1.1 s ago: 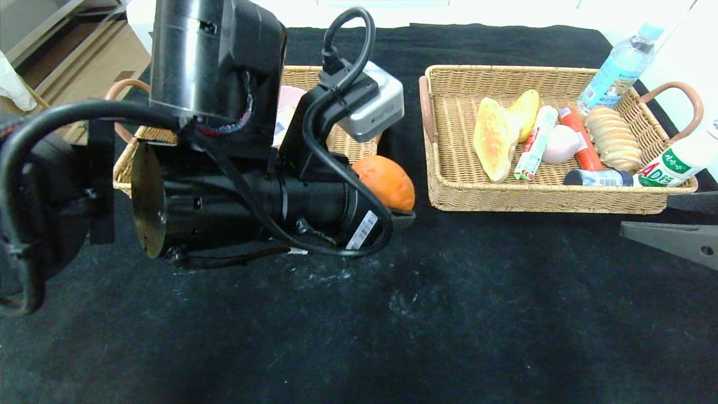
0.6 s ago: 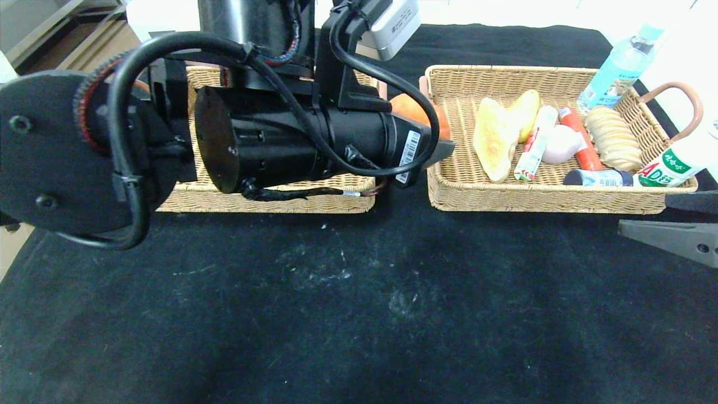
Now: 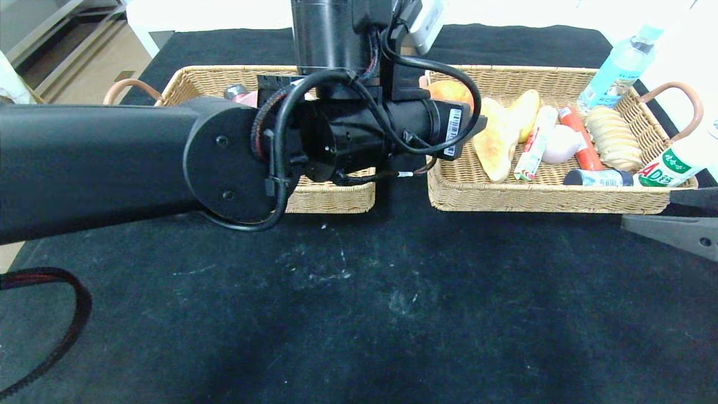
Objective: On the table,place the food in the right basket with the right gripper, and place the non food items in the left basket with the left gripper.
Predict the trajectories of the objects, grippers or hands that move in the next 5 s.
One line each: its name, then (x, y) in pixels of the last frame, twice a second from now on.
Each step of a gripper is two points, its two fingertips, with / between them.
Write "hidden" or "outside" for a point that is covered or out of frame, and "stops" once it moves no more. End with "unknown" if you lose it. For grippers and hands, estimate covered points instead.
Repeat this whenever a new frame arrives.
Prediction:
orange: (449, 107) (458, 112) (464, 120) (461, 136) (459, 149) stops
robot's left gripper: (438, 109)/(486, 118) (449, 114)/(493, 119) (455, 119)/(498, 124) (449, 120)/(503, 127) (444, 122)/(504, 130) (418, 122)/(482, 133) (354, 136)/(417, 152) (249, 166)/(314, 198) (68, 261)/(142, 323) outside outside
robot's right gripper: (630, 227)/(672, 204) (637, 221)/(681, 198) (644, 218)/(687, 195) (643, 219)/(686, 196) (642, 219)/(686, 196) (642, 219)/(685, 196) (646, 217)/(697, 196) (669, 233)/outside outside outside outside

